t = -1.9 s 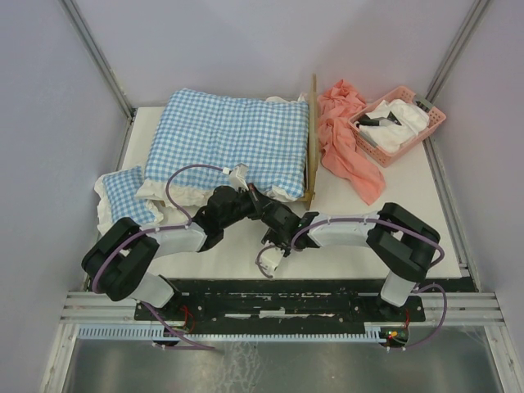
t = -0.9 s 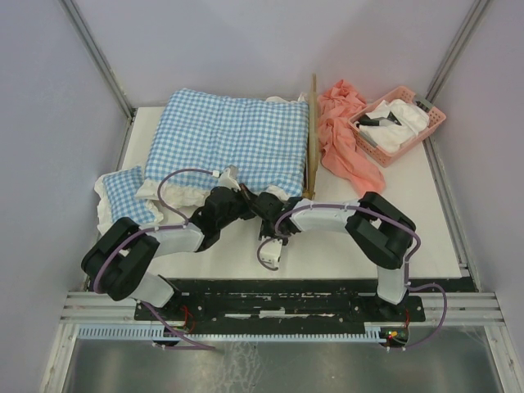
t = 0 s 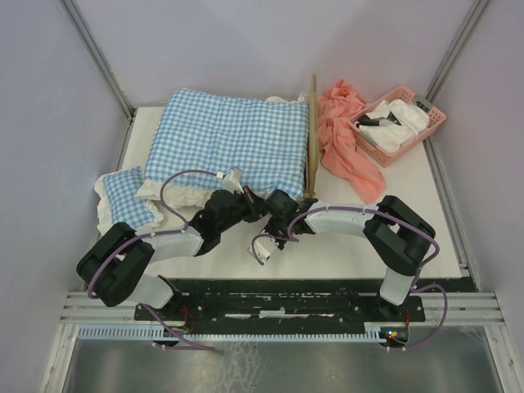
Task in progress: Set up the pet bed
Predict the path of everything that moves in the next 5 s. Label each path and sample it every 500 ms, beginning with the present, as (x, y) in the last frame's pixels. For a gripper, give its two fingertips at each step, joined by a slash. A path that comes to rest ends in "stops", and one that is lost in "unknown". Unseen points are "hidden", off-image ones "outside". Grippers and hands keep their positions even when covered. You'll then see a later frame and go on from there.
robot's left gripper: (276, 204)/(276, 204) (270, 202)/(270, 202) (267, 216)/(267, 216) (272, 221)/(272, 221) (273, 221)/(273, 221) (271, 222)/(271, 222) (271, 226)/(271, 226) (272, 228)/(272, 228) (273, 230)/(273, 230) (268, 222)/(271, 223) (272, 208)/(277, 209)
robot's right gripper: (275, 228)/(275, 228) (283, 233)/(283, 233) (289, 220)/(289, 220) (292, 209)/(292, 209) (292, 205)/(292, 205) (282, 203)/(282, 203) (278, 205)/(278, 205) (290, 204)/(290, 204) stops

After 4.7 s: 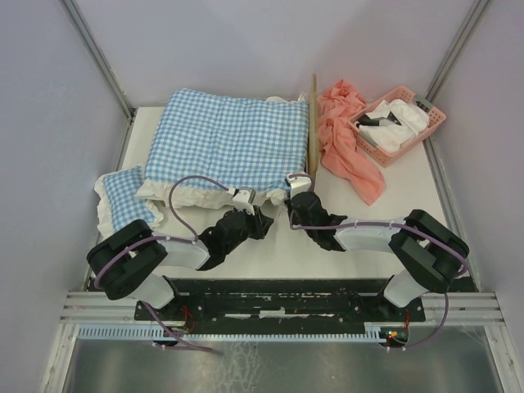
robot's left gripper: (268, 218)/(272, 219) (274, 206)/(279, 208) (276, 201)/(281, 203) (279, 202)/(279, 202) (279, 203)/(279, 203) (278, 204)/(278, 204) (280, 206)/(280, 206) (280, 208)/(280, 208) (272, 212)/(274, 213) (269, 202)/(271, 201) (272, 201)/(276, 200)
robot's right gripper: (290, 205)/(290, 205) (289, 205)/(289, 205) (289, 206)/(289, 206) (288, 206)/(288, 206) (290, 209)/(290, 209) (286, 203)/(286, 203) (282, 200)/(282, 200) (282, 203)/(282, 203) stops

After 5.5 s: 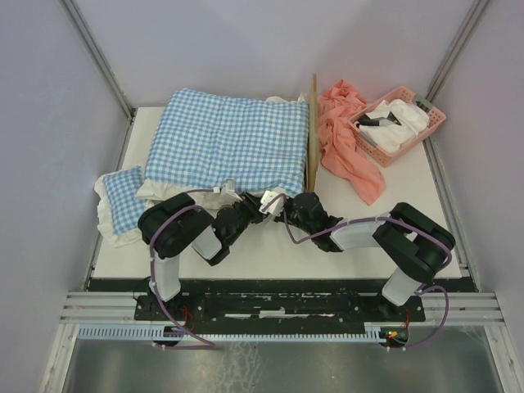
robot's left gripper: (274, 200)/(278, 198) (277, 197)/(277, 197) (277, 197)/(277, 197) (275, 198)/(275, 198) (269, 195)/(269, 195) (267, 197)/(267, 197) (258, 195)/(258, 195) (245, 196)/(245, 196) (234, 206)/(234, 206) (233, 206)/(233, 206) (235, 210)/(237, 209)
robot's right gripper: (277, 203)/(277, 203) (277, 203)/(277, 203) (282, 206)/(286, 202) (275, 217)/(284, 213) (263, 209)/(273, 206) (270, 209)/(270, 209) (283, 209)/(283, 209) (293, 201)/(293, 201) (300, 199)/(300, 199) (304, 197)/(304, 197) (306, 198)/(307, 197)

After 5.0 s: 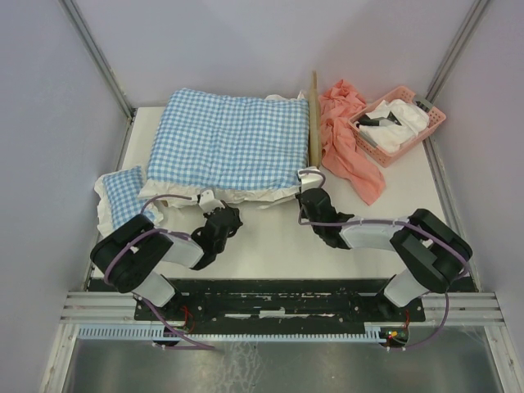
robot's left gripper: (236, 209)/(236, 209) (225, 206)/(236, 203) (248, 203)/(258, 205) (265, 211)/(274, 215) (286, 211)/(297, 217) (292, 204)/(305, 209) (298, 202)/(298, 202) (279, 204)/(279, 204) (271, 199)/(271, 199) (269, 193)/(269, 193) (273, 198)/(277, 198)
robot's right gripper: (306, 197)/(306, 197) (310, 195)/(322, 194) (298, 207)/(311, 205) (301, 205)/(301, 205) (302, 202)/(302, 202) (303, 203)/(303, 203) (304, 202)/(304, 202) (314, 195)/(314, 195) (317, 194)/(317, 194) (318, 192)/(318, 192) (314, 194)/(319, 193)

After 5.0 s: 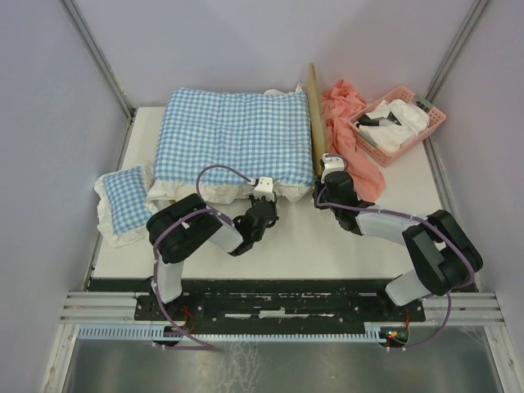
wooden pet bed with blue gingham mattress: (238, 145) (238, 145) (238, 145) (238, 145) (238, 145) (238, 145) (238, 145) (238, 145) (237, 145) (228, 157) (218, 170)
small blue gingham pillow: (128, 205) (128, 205) (128, 205) (128, 205) (128, 205) (128, 204) (128, 200) (124, 175) (148, 156) (180, 154) (213, 154)
robot's left gripper: (273, 197)/(276, 197) (256, 201)/(275, 205) (211, 177)/(237, 176) (200, 182)/(222, 178) (192, 182)/(211, 174) (134, 167)/(155, 150) (121, 199)/(136, 188) (115, 159)/(115, 159) (147, 146)/(147, 146) (195, 143)/(195, 143) (235, 155)/(235, 155)
robot's right gripper: (314, 193)/(318, 193) (314, 192)/(328, 193) (277, 190)/(302, 194) (299, 190)/(299, 190) (306, 195)/(306, 195) (308, 183)/(337, 182) (310, 181)/(339, 178) (323, 148)/(353, 147) (320, 141)/(323, 141) (312, 156)/(313, 155) (290, 177)/(294, 177)

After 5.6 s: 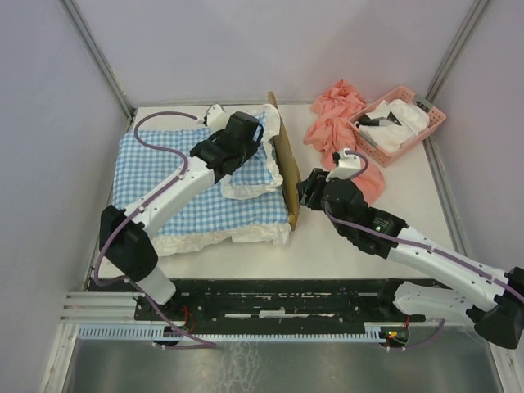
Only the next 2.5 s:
small blue gingham pillow: (250, 153) (253, 161) stops
robot's left gripper: (250, 144)/(250, 144) (241, 158)/(256, 143) (236, 156)/(259, 147) (199, 174)/(226, 174) (180, 200)/(205, 201) (173, 195)/(197, 197)
robot's right gripper: (299, 183)/(313, 184) (311, 183)/(328, 184) (319, 197)/(349, 194) (333, 204)/(363, 199) (332, 211)/(361, 209) (336, 206)/(365, 204)

